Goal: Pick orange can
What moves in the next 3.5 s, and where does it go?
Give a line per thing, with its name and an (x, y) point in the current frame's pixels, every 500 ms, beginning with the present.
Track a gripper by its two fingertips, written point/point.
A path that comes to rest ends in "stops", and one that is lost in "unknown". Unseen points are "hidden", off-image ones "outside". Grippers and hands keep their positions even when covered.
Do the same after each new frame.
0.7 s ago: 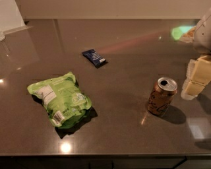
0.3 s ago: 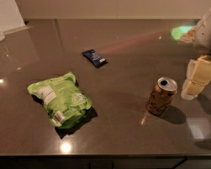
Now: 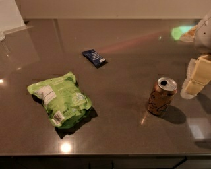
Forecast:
robot gripper: (180, 39)/(185, 97) (179, 45)/(183, 101) (174, 52)/(179, 106) (169, 58)/(174, 112) (166, 62)/(169, 116) (164, 66)/(167, 115) (161, 75)/(162, 107) (159, 80)/(160, 101)

